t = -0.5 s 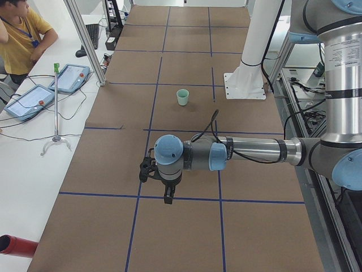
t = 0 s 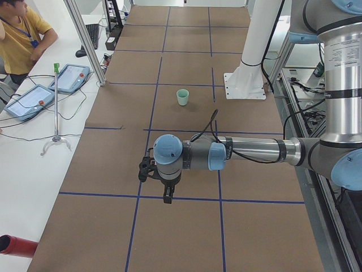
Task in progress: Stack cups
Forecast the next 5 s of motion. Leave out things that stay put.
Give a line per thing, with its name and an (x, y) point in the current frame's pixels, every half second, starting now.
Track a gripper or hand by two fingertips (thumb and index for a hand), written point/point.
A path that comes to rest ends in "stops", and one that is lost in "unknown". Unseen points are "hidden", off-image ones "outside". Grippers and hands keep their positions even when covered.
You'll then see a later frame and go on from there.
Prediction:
light green cup: hidden hidden (179, 155) (179, 155) (179, 155) (178, 154) (176, 143) (173, 130) (175, 111) (177, 92) (180, 91)
robot gripper: (167, 203)/(169, 196) (165, 193)/(166, 186) (162, 183)/(163, 176) (168, 174)/(169, 168) (175, 167)/(176, 160) (178, 164)/(179, 154) (177, 151)/(177, 143) (176, 136)/(176, 130) (178, 115)/(179, 110) (180, 94)/(182, 90) (182, 90)/(185, 87)
human hand on the left: outside outside (10, 19)/(13, 22) (16, 51)/(16, 55) (20, 84)/(19, 88) stops

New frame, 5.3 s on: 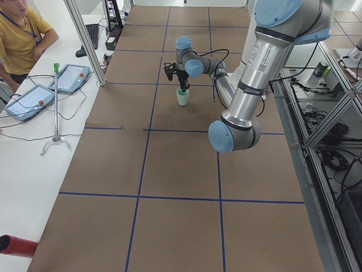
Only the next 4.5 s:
robot gripper: (184, 92)/(187, 88) (178, 103)/(180, 99) (173, 115)/(174, 111) (170, 151)/(171, 148) (167, 193)/(169, 190) (169, 202)/(171, 198) (172, 209)/(173, 203) stops
human hand on the left: (19, 84)/(18, 90) (19, 85)/(17, 90) (19, 85)/(17, 91) (21, 68)/(22, 73) (24, 47)/(27, 51) outside outside outside outside (32, 38)/(36, 41)
human hand on the right: (34, 57)/(35, 62) (34, 57)/(35, 62) (34, 57)/(35, 62) (33, 57)/(35, 62) (32, 57)/(34, 62) (29, 52)/(31, 57) (25, 46)/(27, 51) (26, 41)/(27, 46) (28, 36)/(29, 41) (29, 31)/(30, 36)

